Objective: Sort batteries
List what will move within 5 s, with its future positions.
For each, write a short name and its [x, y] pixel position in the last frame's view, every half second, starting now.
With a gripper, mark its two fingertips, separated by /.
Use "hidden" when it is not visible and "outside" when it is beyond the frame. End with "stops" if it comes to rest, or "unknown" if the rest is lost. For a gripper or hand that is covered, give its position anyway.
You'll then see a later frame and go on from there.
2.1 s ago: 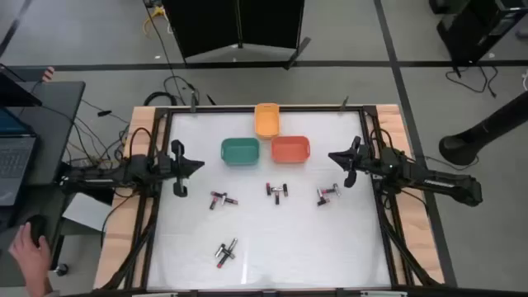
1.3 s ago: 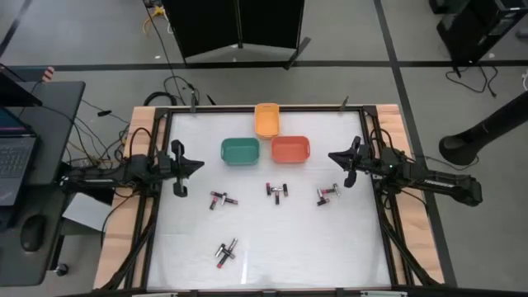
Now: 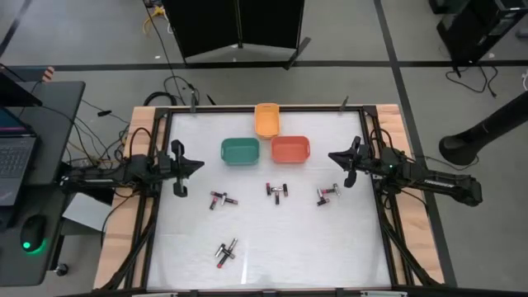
robot's right gripper: [328, 155]/[328, 154] [328, 155]/[328, 154] [329, 153]/[329, 152] [326, 156]/[326, 156] [322, 173]/[322, 172] [326, 192]/[327, 188] [329, 196]/[331, 187] [330, 194]/[331, 186] [329, 192]/[329, 189] [320, 179]/[320, 176] [287, 140]/[288, 138]

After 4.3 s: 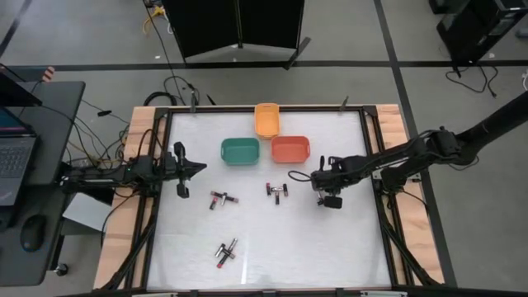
robot's right gripper: [328, 186]/[328, 184] [300, 153]/[301, 150] [271, 124]/[272, 122] [270, 120]/[271, 118] [270, 123]/[270, 121] [269, 124]/[270, 121] [275, 121]/[275, 120] [294, 143]/[294, 143] [311, 179]/[311, 178] [291, 188]/[291, 187] [286, 194]/[290, 188]

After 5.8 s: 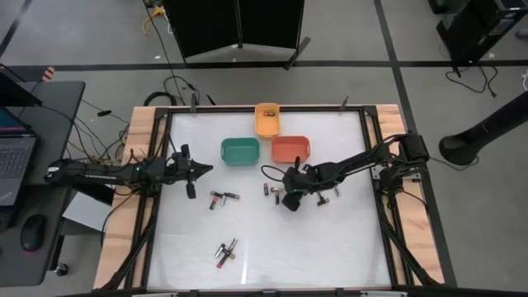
robot's left gripper: [213, 168]/[213, 168] [213, 168]/[213, 168] [213, 168]/[213, 168] [213, 168]/[213, 168] [213, 168]/[214, 168] [215, 171]/[215, 171] [223, 193]/[223, 194] [220, 230]/[220, 231] [216, 246]/[218, 250] stops
robot's right gripper: [291, 193]/[293, 188] [298, 190]/[299, 187] [292, 157]/[292, 154] [290, 152]/[290, 149] [289, 154]/[290, 149] [294, 153]/[294, 152] [302, 171]/[302, 170] [300, 184]/[301, 183] stops

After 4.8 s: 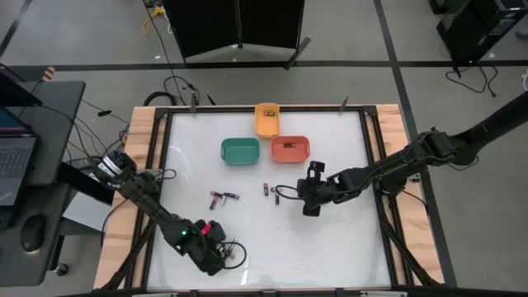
black and silver battery: [220, 250] [220, 250] hidden hidden hidden hidden hidden [239, 148] stops
robot's left gripper: [216, 246]/[220, 255] [214, 245]/[216, 250] [212, 245]/[213, 247] [216, 213]/[216, 215] [229, 166]/[229, 168] [239, 147]/[239, 149] [238, 149]/[238, 151] [238, 149]/[239, 152] [244, 144]/[244, 149] [241, 151]/[242, 153] [234, 167]/[235, 170]
robot's right gripper: [300, 187]/[300, 186] [300, 187]/[300, 186] [300, 187]/[300, 186] [300, 187]/[300, 186] [301, 186]/[301, 186] [295, 187]/[295, 186] [290, 186]/[290, 186] [290, 186]/[290, 186] [289, 188]/[289, 187] [287, 192]/[287, 191] [280, 201]/[280, 199]

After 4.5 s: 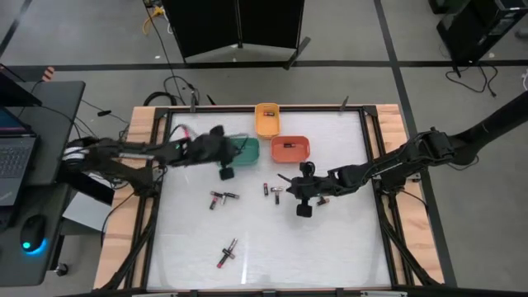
silver battery: [224, 199] [224, 199] [224, 199] [224, 199] [224, 199] [224, 199] [224, 199] [226, 199] [229, 199] [232, 199] [237, 200]
black and copper battery: [217, 194] [217, 194] [217, 194] [217, 194] [217, 194] [217, 194] [217, 194] [218, 191] [219, 186] [221, 182] [224, 174]
robot's left gripper: [241, 151]/[242, 153] [234, 167]/[235, 170] [234, 170]/[234, 172] [234, 169]/[234, 172] [232, 167]/[232, 170] [232, 167]/[232, 170] [232, 167]/[232, 170] [232, 167]/[232, 170] [232, 167]/[232, 170] [232, 170]/[232, 173] [231, 172]/[232, 175]
robot's right gripper: [287, 192]/[287, 191] [280, 201]/[280, 199] [274, 199]/[277, 194] [259, 195]/[260, 189] [237, 202]/[238, 195] [235, 197]/[237, 190] [236, 198]/[236, 194] [242, 196]/[242, 193] [269, 165]/[270, 162] [284, 154]/[285, 152] [288, 148]/[289, 146]

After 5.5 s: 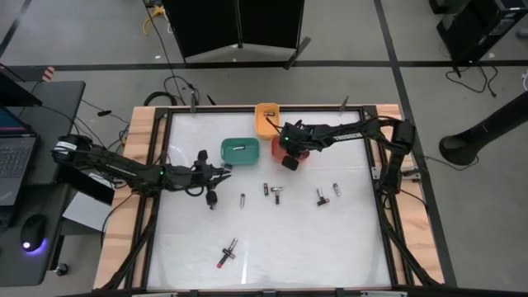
silver battery: [243, 200] [248, 201] [254, 201] [260, 201] [264, 202] stops
silver battery: [337, 190] [337, 190] [337, 190] hidden hidden hidden hidden [279, 188] [263, 197] stops
robot's left gripper: [231, 172]/[231, 175] [231, 172]/[231, 175] [231, 172]/[231, 175] [230, 173]/[231, 175] [230, 173]/[231, 176] [230, 173]/[231, 176] [239, 176]/[239, 178] [252, 185]/[251, 187] [258, 187]/[257, 199] [260, 189]/[257, 204] [267, 190]/[264, 205]
robot's right gripper: [289, 151]/[290, 149] [288, 150]/[291, 142] [315, 182]/[315, 180] [329, 198]/[330, 192] [336, 189]/[340, 183] [335, 191]/[338, 187] [323, 182]/[325, 180] [277, 191]/[277, 188] [262, 199]/[262, 196] stops

